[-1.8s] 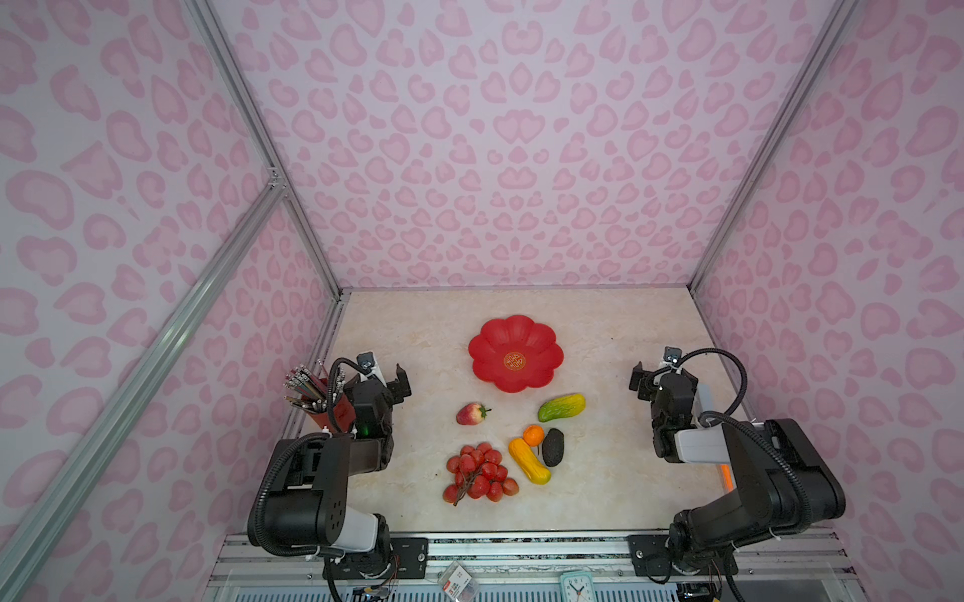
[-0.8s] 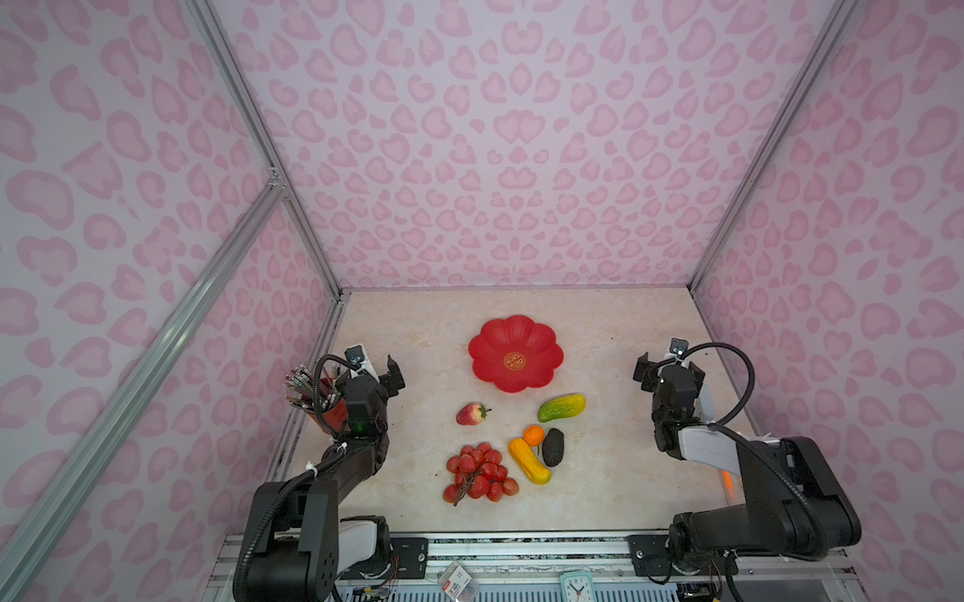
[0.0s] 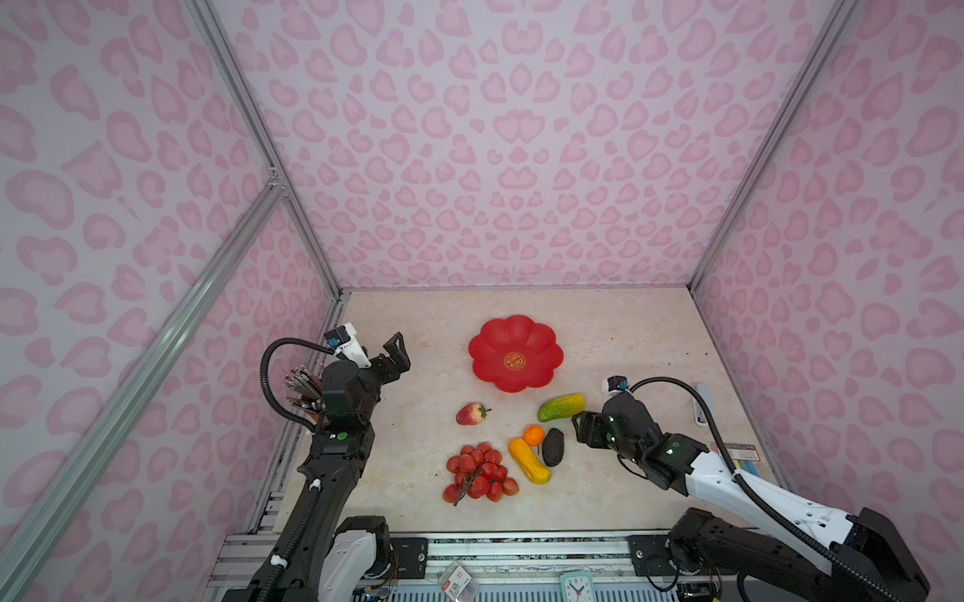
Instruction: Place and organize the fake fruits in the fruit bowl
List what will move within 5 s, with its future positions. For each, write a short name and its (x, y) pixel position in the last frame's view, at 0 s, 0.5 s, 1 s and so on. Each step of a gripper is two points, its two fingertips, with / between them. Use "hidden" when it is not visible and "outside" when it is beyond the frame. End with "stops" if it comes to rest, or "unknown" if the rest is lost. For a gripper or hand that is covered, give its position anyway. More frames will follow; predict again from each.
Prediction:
dark avocado: (553, 447) (553, 447) (560, 433) (557, 392) (524, 352) (515, 349) (515, 349) (515, 349) (515, 349) hidden hidden
robot's left gripper: (367, 348)/(400, 335) (412, 347)/(441, 343) (418, 351)/(447, 347) (423, 356)/(451, 352) (434, 383)/(463, 382) (447, 403)/(478, 406) (462, 411)/(491, 419) (461, 409)/(488, 417) (463, 402)/(482, 408) (486, 359)/(505, 366) (500, 354)/(517, 360)
robot's right gripper: (573, 418)/(602, 421) (540, 442)/(567, 443) (546, 440)/(562, 442) (556, 375)/(573, 376) (510, 343)/(525, 341) (503, 347)/(525, 344) (529, 326)/(559, 328) (551, 325)/(581, 329) (555, 326)/(585, 330) (557, 331)/(588, 335) (578, 355)/(610, 360)

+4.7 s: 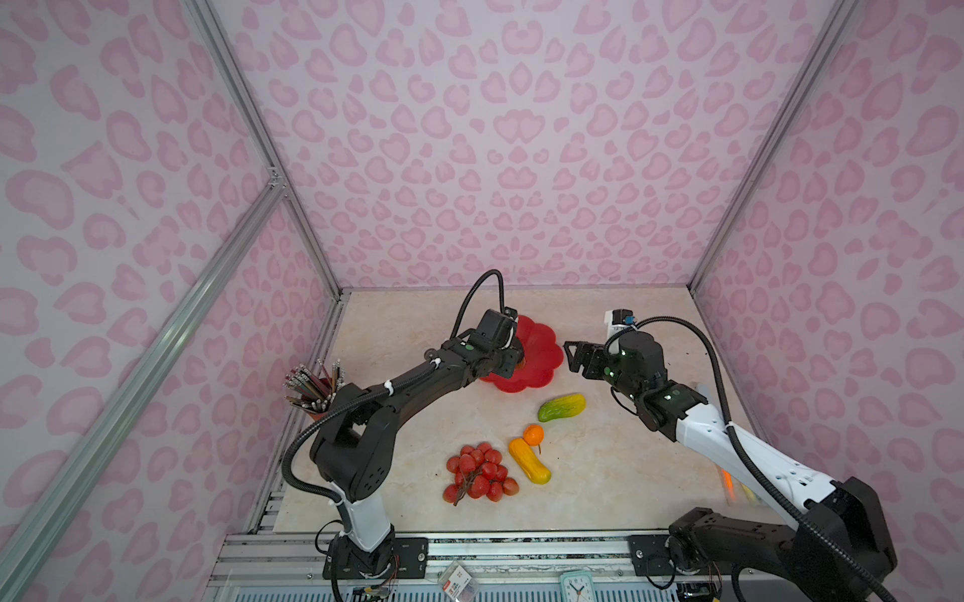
long yellow fruit: (529, 461) (529, 461) (529, 461) (529, 461) (527, 462) (531, 411) (536, 349) stops
robot's left gripper: (496, 351)/(514, 359) (502, 360)/(518, 366) (496, 340)/(523, 347) (451, 321)/(489, 322) (405, 352)/(443, 342) (406, 355)/(444, 344) (411, 356)/(447, 347) (430, 368)/(466, 364) (465, 374)/(498, 379) (513, 412)/(542, 430) (523, 423)/(551, 444)
robot's right gripper: (565, 344)/(596, 348) (583, 354)/(615, 359) (560, 384)/(590, 381) (519, 461)/(545, 446) (515, 464)/(529, 456) (518, 418)/(530, 413) (528, 339)/(539, 339) (518, 341)/(537, 342) (536, 322)/(567, 326) (603, 330)/(637, 343) (616, 338)/(649, 353)

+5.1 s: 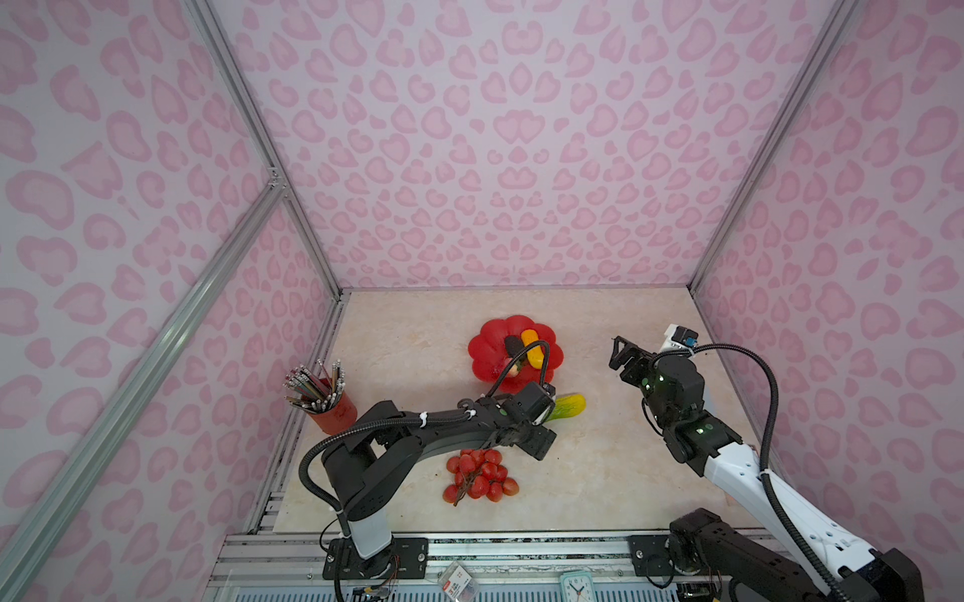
small orange: hidden hidden (491, 411) (474, 413) hidden hidden (465, 418) hidden hidden (497, 354) (497, 354)
robot's left gripper: (522, 425)/(549, 444) (524, 420)/(541, 433) (493, 349)/(513, 356) (475, 347)/(504, 355) (444, 401)/(479, 405) (452, 410)/(481, 413) (463, 409)/(476, 411) (469, 368)/(482, 370) (487, 332)/(500, 334) (493, 342)/(510, 345) (491, 337)/(516, 341)
robot's right gripper: (617, 338)/(650, 354) (617, 340)/(649, 356) (607, 340)/(640, 355) (603, 352)/(638, 364) (593, 351)/(628, 360) (591, 352)/(625, 361) (592, 350)/(625, 360) (588, 348)/(621, 357) (590, 359)/(623, 368) (576, 388)/(606, 400) (566, 393)/(591, 412)

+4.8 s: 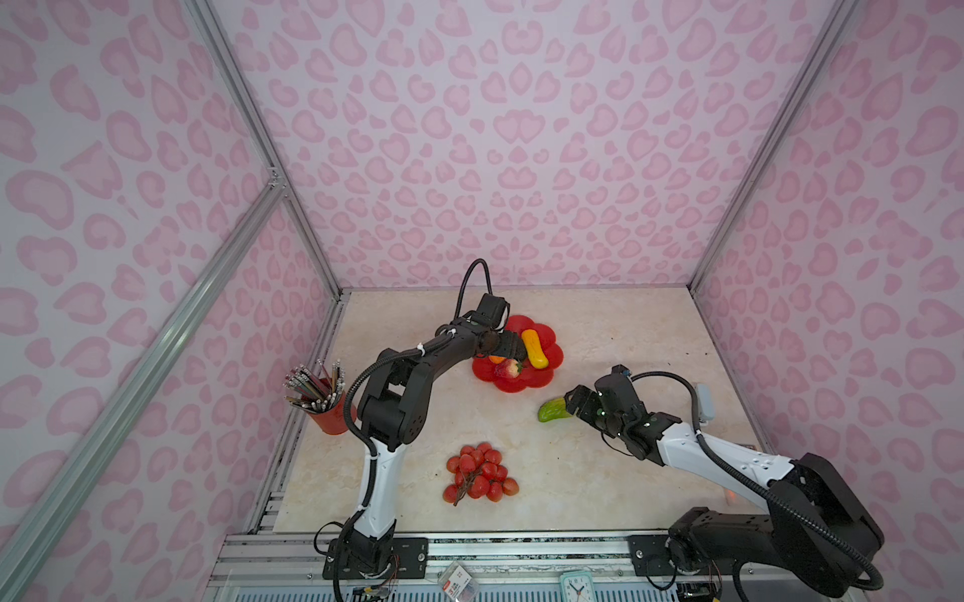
green-yellow mango: (562, 406) (562, 406) (560, 406) (563, 401) (553, 375) (533, 358) stops
bunch of red fruit: (479, 474) (479, 474) (479, 474) (479, 474) (479, 474) (479, 474) (479, 474) (479, 474) (482, 473) (491, 454) (501, 362)
robot's left gripper: (492, 343)/(515, 346) (471, 301)/(504, 303) (424, 333)/(462, 329) (414, 366)/(452, 360) (419, 377)/(455, 371) (433, 404)/(464, 401) (448, 451)/(473, 448) (454, 490)/(478, 490) (460, 503)/(475, 504) (478, 473)/(480, 474) (485, 374)/(488, 374)
robot's right gripper: (566, 396)/(594, 412) (562, 394)/(585, 416) (556, 392)/(574, 412) (566, 396)/(575, 406) (555, 358)/(568, 364) (530, 343)/(543, 346) (527, 334)/(553, 340) (548, 321)/(578, 331) (559, 326)/(590, 337) (569, 325)/(599, 339) (599, 328)/(630, 345)

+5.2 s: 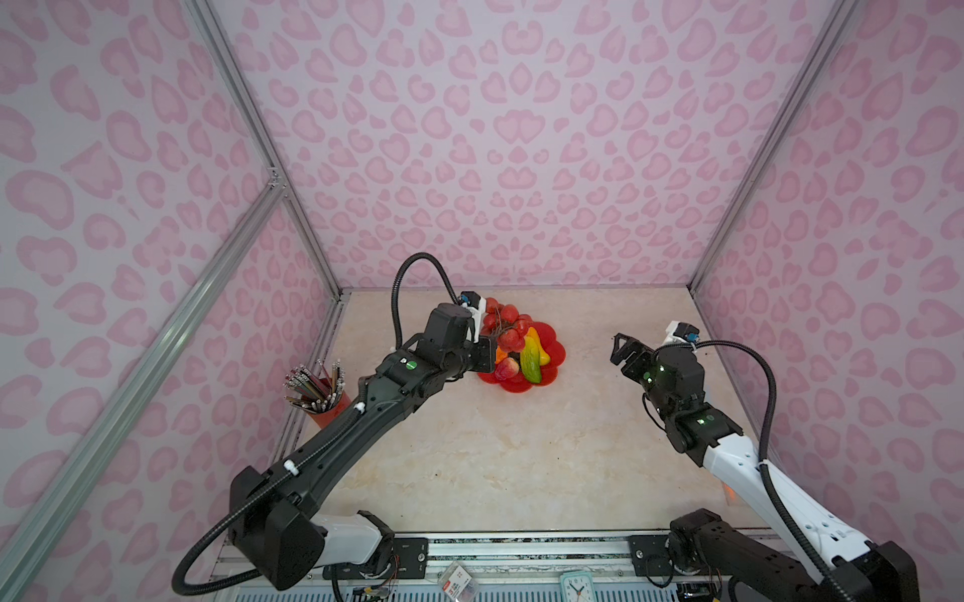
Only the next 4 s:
robot's left gripper: (494, 344)/(496, 345) (503, 344)/(505, 344) (490, 351)/(523, 350) (453, 322)/(491, 326) (363, 383)/(404, 375) (362, 376)/(400, 369) stops
robot's right gripper: (618, 336)/(649, 354) (650, 348)/(682, 369) (648, 346)/(682, 366) (644, 353)/(683, 369) (652, 378)/(694, 389) (640, 370)/(680, 377) (640, 363)/(680, 370) stops

